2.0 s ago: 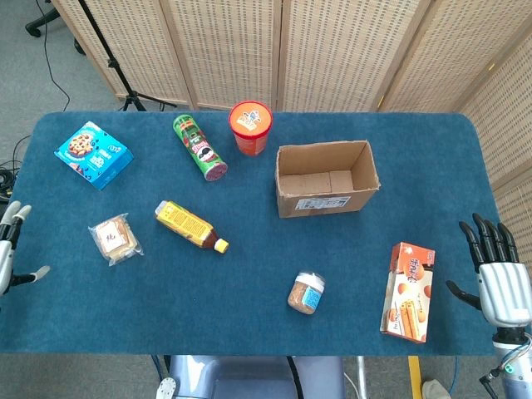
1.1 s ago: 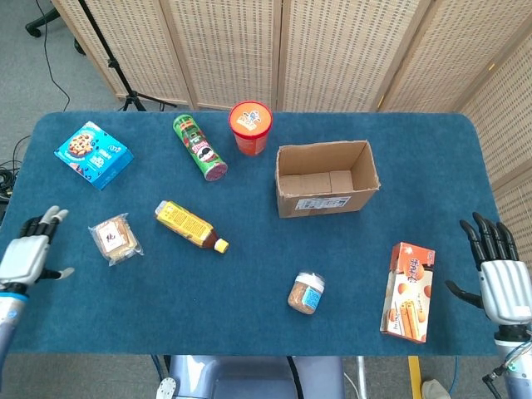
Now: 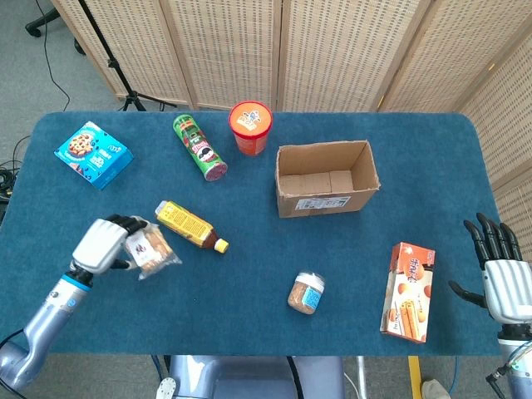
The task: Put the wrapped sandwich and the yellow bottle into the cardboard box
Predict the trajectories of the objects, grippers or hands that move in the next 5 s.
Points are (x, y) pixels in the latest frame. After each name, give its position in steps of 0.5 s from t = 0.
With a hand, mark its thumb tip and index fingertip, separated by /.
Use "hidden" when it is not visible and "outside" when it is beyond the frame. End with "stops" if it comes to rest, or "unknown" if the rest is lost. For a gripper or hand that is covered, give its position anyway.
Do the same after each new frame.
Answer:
wrapped sandwich: (150, 248) (219, 292) (235, 297) (235, 297) (235, 297) (235, 297) (235, 297) (235, 297) (234, 296) (235, 283) (265, 184)
left robot hand: (136, 264)/(146, 224) (212, 298)/(236, 274) (232, 303)/(268, 273) (153, 275)/(172, 221) (35, 264)/(14, 198) (13, 273)/(0, 208) (16, 274)/(0, 209) (17, 273)/(0, 209) (19, 273)/(0, 208) (21, 273)/(0, 208) (24, 272)/(0, 206)
right robot hand: (449, 281)/(464, 220) (451, 280)/(466, 219) (449, 280)/(465, 219) (435, 289)/(441, 228) (386, 304)/(376, 255) (281, 324)/(263, 315) (226, 319)/(206, 313) (218, 308)/(194, 291) (220, 306)/(204, 290) (226, 288)/(210, 273) (264, 191)/(247, 161)

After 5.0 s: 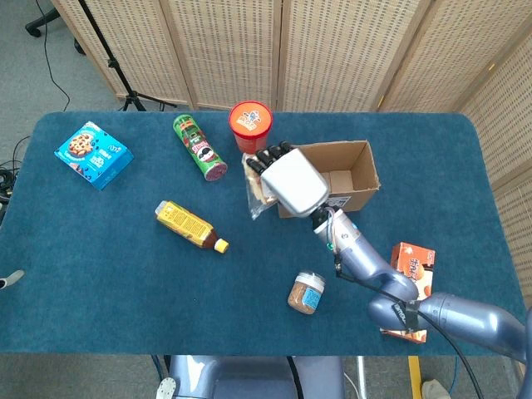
wrapped sandwich: (265, 184) (316, 160) (306, 178) (303, 181) stops
yellow bottle: (190, 226) (190, 226) (190, 226) (190, 226) (190, 226) (190, 226) (188, 229) (210, 239) (245, 257) (256, 267) (258, 271)
left robot hand: (24, 272)/(0, 206) (32, 270)/(14, 204) (33, 268)/(16, 204) (50, 261)/(48, 198) (99, 248)/(120, 193) (160, 245)/(196, 203) (187, 246)/(214, 222) (213, 259)/(240, 246) (248, 281)/(274, 273) (255, 289)/(287, 277) (219, 275)/(250, 259)
right robot hand: (264, 191)/(247, 161) (325, 176)/(303, 133) (327, 180)/(298, 131) (363, 188)/(341, 130) (422, 228)/(414, 167) (451, 259)/(460, 198) (457, 264)/(473, 203) (456, 264)/(473, 202) (454, 264)/(471, 203) (454, 266)/(469, 204) (445, 267)/(455, 208)

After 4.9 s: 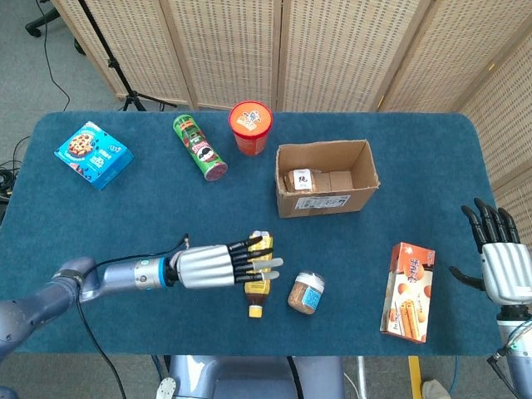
yellow bottle: (258, 271) (258, 271) (258, 271) (258, 271) (258, 271) (258, 271) (258, 271) (262, 275) (271, 229) (306, 187) (329, 164)
left robot hand: (243, 283)/(279, 274) (122, 246)/(132, 197) (45, 258)/(23, 193) (29, 265)/(1, 199) (28, 265)/(0, 199) (28, 265)/(0, 199) (30, 264)/(3, 198) (33, 264)/(9, 199) (37, 266)/(14, 199) (33, 265)/(9, 198) (32, 265)/(7, 198)
right robot hand: (450, 267)/(462, 207) (428, 266)/(425, 210) (349, 263)/(326, 226) (260, 277)/(238, 267) (244, 274)/(221, 267) (254, 269)/(232, 262) (264, 266)/(240, 261) (271, 268)/(249, 264) (287, 224)/(260, 204) (326, 190)/(310, 163) (350, 171)/(345, 142)

